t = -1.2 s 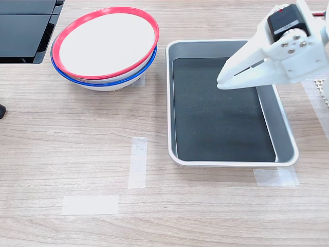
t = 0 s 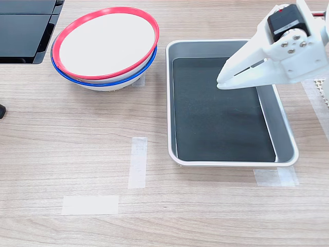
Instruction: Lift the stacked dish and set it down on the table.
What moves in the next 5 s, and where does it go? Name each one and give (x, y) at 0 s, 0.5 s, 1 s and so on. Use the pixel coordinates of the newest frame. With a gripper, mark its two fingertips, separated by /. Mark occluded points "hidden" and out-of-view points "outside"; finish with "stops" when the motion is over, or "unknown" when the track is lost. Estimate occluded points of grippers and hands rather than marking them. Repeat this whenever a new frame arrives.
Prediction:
white dish with red rim: (105, 45) (105, 45) (105, 45) (105, 45) (105, 45) (102, 43) (98, 41) (94, 39) (95, 42) (97, 46) (95, 42)
white robot gripper: (217, 81)/(217, 86) (221, 86)/(221, 92) (178, 38)/(196, 52) (146, 30)/(165, 46) (148, 32)/(161, 42) (146, 26)/(157, 34) (143, 20)/(152, 26) (140, 13)/(147, 17) (137, 20)/(148, 26) (135, 31)/(152, 40) (131, 38)/(143, 45)

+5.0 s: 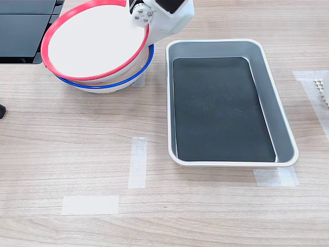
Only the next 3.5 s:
white dish with red rim: (95, 42) (76, 40) (67, 84) (78, 151) (84, 154) stops
white robot gripper: (131, 38)/(143, 45) (122, 29)/(132, 39) (121, 63)/(130, 72) (125, 121)/(136, 126) (134, 130)/(147, 132) (182, 84)/(190, 86) (205, 73)/(208, 78) (214, 75)/(213, 81)

